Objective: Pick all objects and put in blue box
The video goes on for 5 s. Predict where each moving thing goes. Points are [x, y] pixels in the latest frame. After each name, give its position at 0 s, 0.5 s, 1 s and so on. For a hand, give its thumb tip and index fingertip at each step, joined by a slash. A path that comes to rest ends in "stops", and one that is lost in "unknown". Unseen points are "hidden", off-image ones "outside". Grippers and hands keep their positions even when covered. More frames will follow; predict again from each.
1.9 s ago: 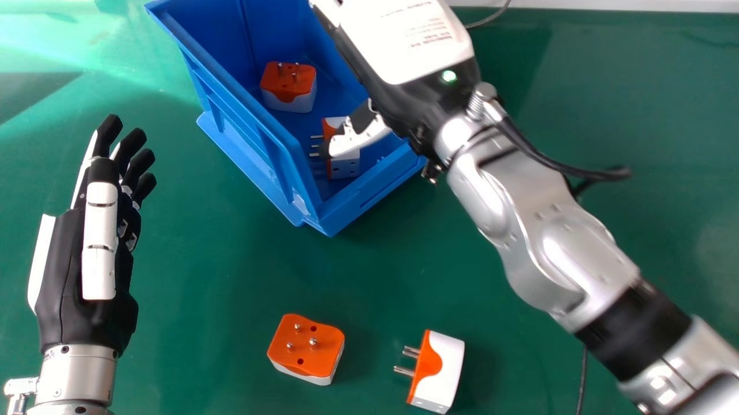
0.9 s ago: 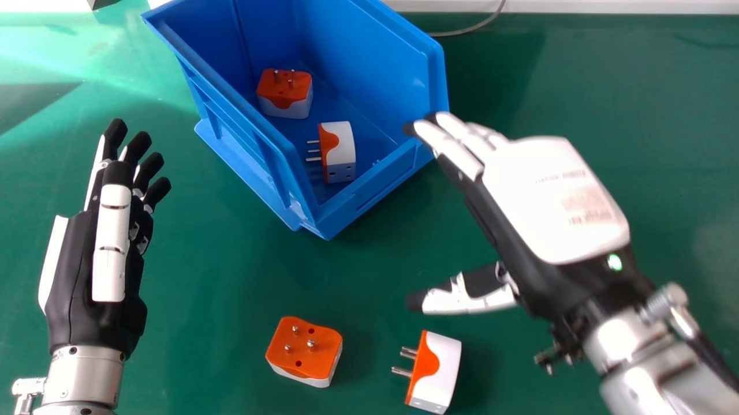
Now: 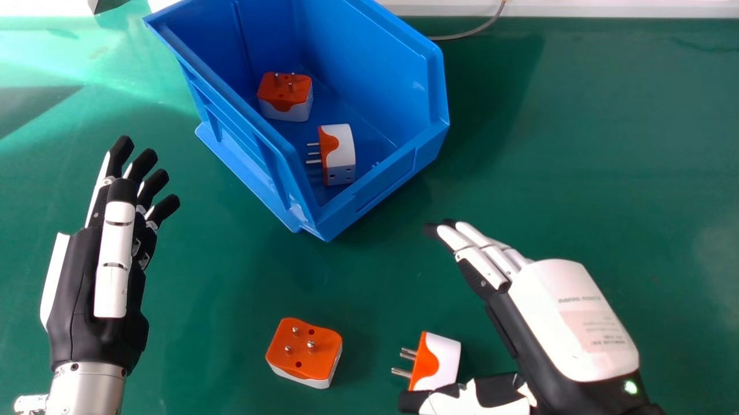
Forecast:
left robot hand: [122, 183]/[125, 141] [122, 190]/[128, 149] [118, 189]/[122, 146] [120, 187]/[122, 144] [121, 184]/[122, 140] [122, 179]/[121, 135] [122, 177]/[121, 132] [119, 175]/[117, 132] [116, 173]/[114, 131] [114, 171]/[111, 129] [114, 167]/[114, 124]
right robot hand: [404, 402]/[428, 229] [418, 414]/[432, 255] [427, 414]/[436, 276] [426, 414]/[435, 282] [427, 414]/[436, 290] [429, 414]/[438, 295] [426, 414]/[434, 294] [427, 414]/[432, 298] stops

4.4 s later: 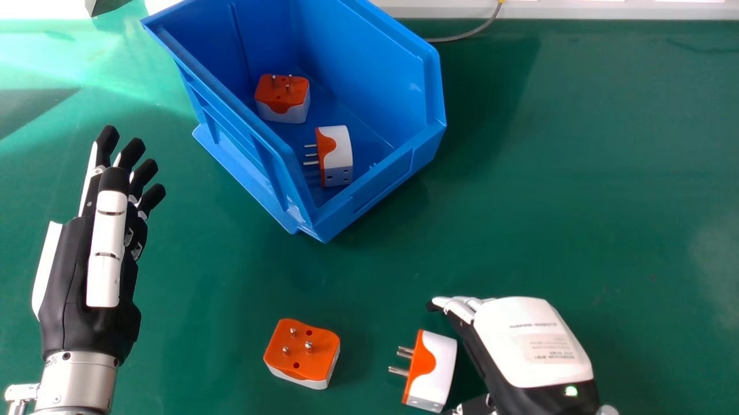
orange and white plug adapter: [428, 370] [426, 365] [424, 361] [424, 359] [424, 359] [428, 358] [439, 352] [450, 347] [453, 309] [443, 230] [408, 143]
left robot hand: [114, 172]/[111, 130] [114, 168]/[113, 125] [114, 163]/[116, 120] [111, 163]/[116, 119] [111, 162]/[115, 119] [112, 161]/[114, 119] [113, 161]/[112, 119] [115, 161]/[111, 120] [118, 163]/[114, 121] [120, 163]/[119, 120] [121, 162]/[121, 119]
right robot hand: [430, 414]/[430, 307] [429, 411]/[429, 302] [429, 408]/[427, 298] [429, 406]/[428, 316] [430, 406]/[429, 318] [434, 404]/[434, 316] [445, 401]/[445, 309] [455, 397]/[456, 302] [457, 362]/[460, 262] [447, 284]/[448, 181] [414, 196]/[414, 96]

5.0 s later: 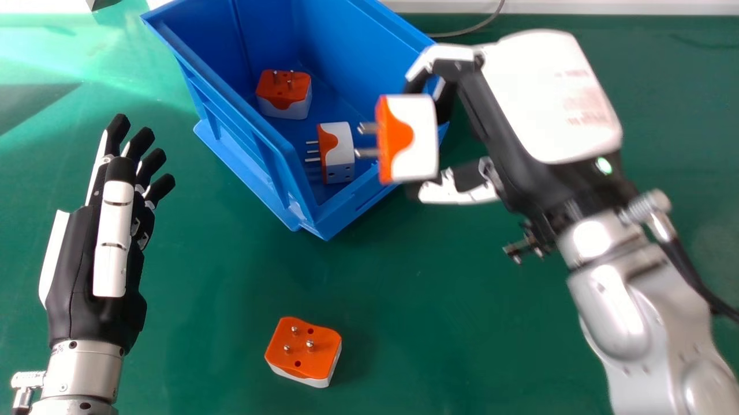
orange and white plug adapter: [405, 138] [359, 94] [319, 77] [321, 104] [330, 118] [334, 122] [340, 120] stops
right robot hand: [411, 191]/[411, 91] [369, 145]/[364, 47] [335, 121]/[322, 30] [337, 144]/[323, 63] [350, 156]/[334, 79] [353, 159]/[336, 83] [356, 157]/[341, 78] [330, 161]/[325, 36] [343, 156]/[326, 24] [357, 150]/[328, 11] [372, 150]/[333, 0]

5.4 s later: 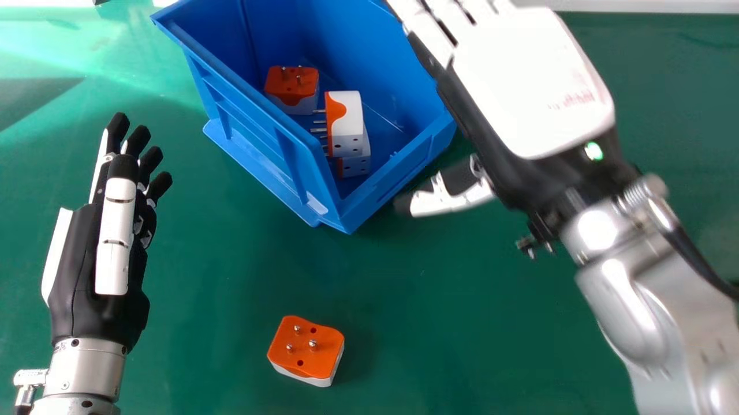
left robot hand: [124, 159]/[121, 116] [118, 171]/[120, 131] [117, 171]/[119, 131] [118, 171]/[118, 130] [121, 170]/[119, 128] [121, 167]/[119, 126] [121, 164]/[120, 123] [121, 161]/[121, 120] stops
right robot hand: [398, 205]/[372, 0] [400, 362]/[391, 144] [379, 395]/[365, 230] [358, 414]/[339, 293] [341, 414]/[309, 320] [324, 414]/[292, 313] [321, 403]/[299, 288] [324, 393]/[302, 277] [322, 404]/[300, 287] [320, 407]/[300, 284] [315, 408]/[293, 279]

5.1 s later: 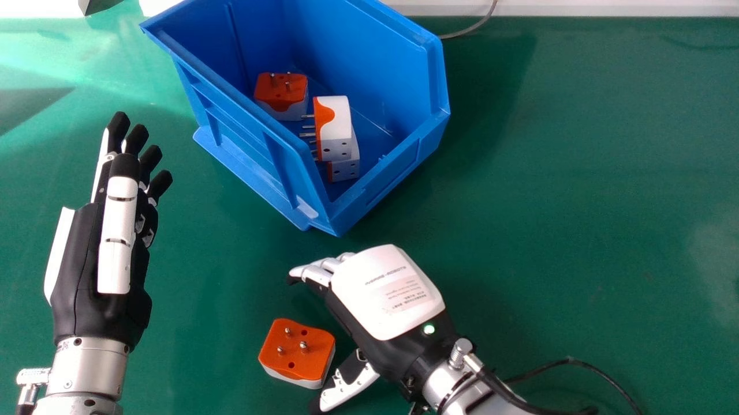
orange and white plug adapter: [297, 353] [297, 353] [297, 353] [297, 352] [297, 352] [311, 335] [335, 307] [346, 293] [350, 294] [341, 329] [341, 320]
left robot hand: [125, 158]/[121, 116] [126, 154]/[120, 113] [128, 149]/[122, 107] [126, 149]/[121, 107] [124, 149]/[119, 106] [119, 147]/[116, 105] [112, 145]/[111, 104] [109, 138]/[112, 97] [107, 141]/[111, 99] [110, 140]/[112, 98] [115, 139]/[115, 99]
right robot hand: [314, 408]/[291, 279] [314, 408]/[286, 286] [313, 408]/[266, 301] [313, 408]/[263, 310] [313, 407]/[260, 318] [326, 389]/[277, 307] [348, 359]/[308, 282] [356, 346]/[322, 267] [358, 347]/[326, 269] [347, 383]/[314, 302] [344, 378]/[311, 293]

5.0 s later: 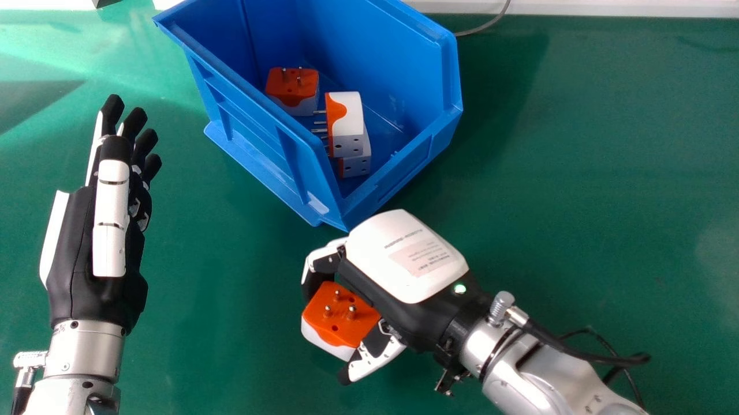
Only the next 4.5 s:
orange and white plug adapter: [341, 320] [367, 293] [408, 263] [411, 213] [373, 156] [364, 115] [369, 107] [352, 116] [338, 118] [343, 85]
right robot hand: [344, 378]/[311, 293] [366, 352]/[336, 260] [402, 325]/[377, 227] [400, 278]/[379, 172] [361, 224]/[338, 116] [357, 182]/[327, 78] [361, 170]/[336, 73] [346, 174]/[321, 85] [342, 174]/[312, 90] [346, 143]/[319, 56]

